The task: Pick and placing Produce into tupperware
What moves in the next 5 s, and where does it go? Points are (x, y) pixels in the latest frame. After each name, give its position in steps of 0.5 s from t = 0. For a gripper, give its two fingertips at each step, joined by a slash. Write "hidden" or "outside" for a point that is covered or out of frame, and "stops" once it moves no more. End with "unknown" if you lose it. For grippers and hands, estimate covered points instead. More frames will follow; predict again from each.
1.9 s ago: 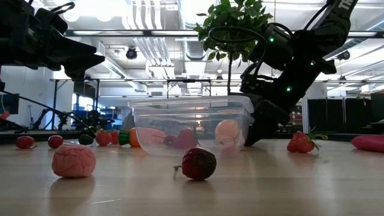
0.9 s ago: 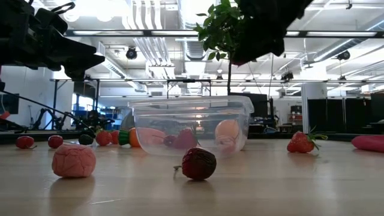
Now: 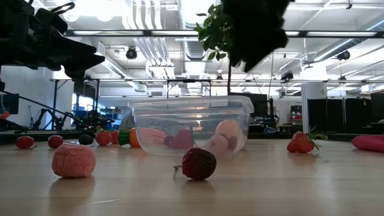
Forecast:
robot's right gripper: (233, 66)/(243, 71) (299, 103)/(301, 105) (328, 106)/(325, 108) (326, 114)/(320, 112) (338, 120)/(331, 118) (314, 89)/(310, 86) (324, 114)/(315, 110) (320, 115)/(314, 113) (322, 131)/(307, 125) (306, 135)/(295, 130) (297, 139)/(289, 134)

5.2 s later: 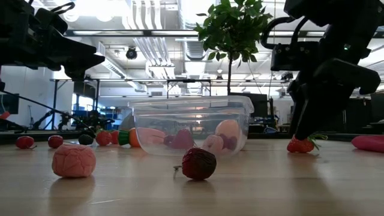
red strawberry with green leaves: (302, 143) (303, 143) (303, 143) (303, 143) (301, 142) (292, 140) (281, 140) (270, 139) (263, 139) stops
robot's right gripper: (297, 140)/(290, 136) (297, 140)/(292, 136) (299, 141)/(294, 138) (298, 147)/(294, 144) (301, 149)/(297, 143) (297, 144)/(295, 141) (292, 127)/(291, 125) (288, 115)/(288, 114) (277, 132)/(280, 128) (261, 132)/(260, 125) (260, 136)/(260, 132)

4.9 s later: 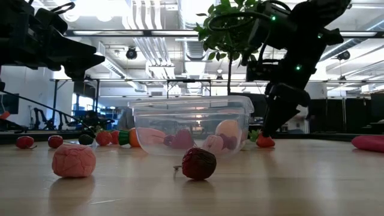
red strawberry with green leaves: (263, 139) (264, 139) (265, 136) (270, 120) (276, 93) (240, 66) (216, 134) (216, 136) (216, 136) hidden hidden
pinkish red strawberry: (183, 139) (183, 139) (183, 139) (183, 139) (183, 139) (182, 139) (175, 139) (161, 140) stops
robot's right gripper: (263, 136)/(262, 131) (262, 147)/(262, 141) (261, 144)/(261, 141) (263, 143)/(263, 140) (274, 97)/(274, 99) (230, 49)/(233, 56) (205, 92)/(213, 97) (256, 28)/(244, 46) (235, 126)/(223, 127) (195, 163)/(195, 153) (232, 152)/(224, 143)

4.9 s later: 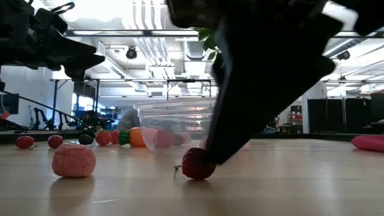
dark red wrinkled cherry with stem: (199, 164) (199, 164) (199, 164) (199, 164) (199, 164) (199, 164) (196, 163) (194, 163) stops
robot's left gripper: (100, 65)/(92, 58) (100, 65)/(92, 58) (100, 65)/(92, 58) (100, 65)/(92, 59) (100, 65)/(92, 58) (100, 65)/(92, 58) (100, 65)/(92, 58) (95, 88)/(87, 77) (95, 97)/(87, 88) (95, 101)/(87, 92) (95, 101)/(87, 92)
robot's right gripper: (211, 160)/(208, 151) (243, 108)/(252, 109) (206, 140)/(230, 142) (199, 152)/(217, 149) (191, 166)/(208, 158) (183, 184)/(199, 173) (199, 179)/(206, 173) (199, 171)/(206, 166) (190, 169)/(202, 162) (175, 164)/(196, 162) (183, 170)/(202, 167)

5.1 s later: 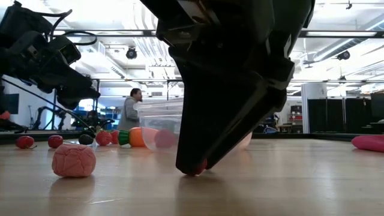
dark red wrinkled cherry with stem: (193, 161) (194, 161) (192, 161) (192, 146) (195, 73) (195, 85) (183, 124) (175, 142) stops
robot's left gripper: (95, 101)/(87, 92) (96, 100)/(87, 94) (99, 94)/(89, 88) (103, 79)/(94, 72) (102, 78)/(95, 64) (98, 49)/(85, 32) stops
robot's right gripper: (184, 169)/(202, 166) (189, 149)/(198, 149) (187, 165)/(203, 163) (191, 161)/(197, 160) (194, 96)/(198, 98) (196, 85)/(199, 85) (186, 79)/(202, 85) (185, 41)/(205, 51) (185, 40)/(208, 52) (186, 37)/(210, 50) (194, 2)/(218, 26)

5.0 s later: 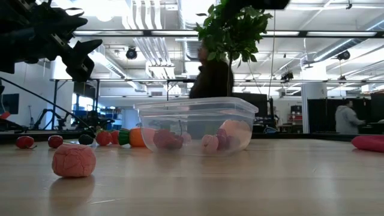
small red cherry: (224, 142) (224, 142) (224, 142) (224, 142) (224, 142) (224, 142) (224, 142) (224, 142) (246, 143) (268, 144) (277, 144)
red strawberry with green leaves: (218, 136) (218, 136) (218, 136) (218, 136) (218, 136) (218, 136) (218, 136) (218, 136) (238, 137) (258, 138) (266, 139)
dark red wrinkled cherry with stem: (175, 142) (175, 142) (175, 142) (175, 142) (175, 142) (175, 142) (175, 142) (175, 142) (201, 144) (228, 145) (239, 146)
clear plastic tupperware: (196, 127) (196, 127) (196, 127) (196, 127) (196, 127) (196, 127) (196, 127) (196, 127) (219, 126) (242, 126) (251, 126)
pale orange peach: (234, 132) (234, 132) (234, 132) (234, 132) (234, 132) (234, 132) (234, 132) (234, 132) (250, 132) (265, 133) (271, 133)
pink cherry: (209, 145) (209, 145) (209, 145) (209, 145) (209, 145) (209, 145) (209, 145) (209, 145) (240, 146) (271, 147) (283, 147)
pinkish red strawberry: (163, 139) (163, 139) (163, 139) (163, 139) (163, 139) (163, 139) (163, 139) (163, 139) (187, 140) (211, 141) (221, 142)
robot's left gripper: (98, 47)/(85, 30) (104, 50)/(96, 31) (105, 46)/(96, 27) (105, 37)/(95, 18) (112, 12)/outside (153, 49)/(150, 35) (163, 70)/(157, 64) (148, 94)/(138, 90) (156, 126)/(144, 124) (189, 93)/(178, 88) (175, 83)/(168, 82)
robot's right gripper: (194, 2)/(218, 26) outside (262, 2)/(257, 25) (291, 23)/(286, 43) (289, 39)/(286, 55) (299, 37)/(294, 53) (302, 50)/(297, 68) (301, 55)/(296, 71) stops

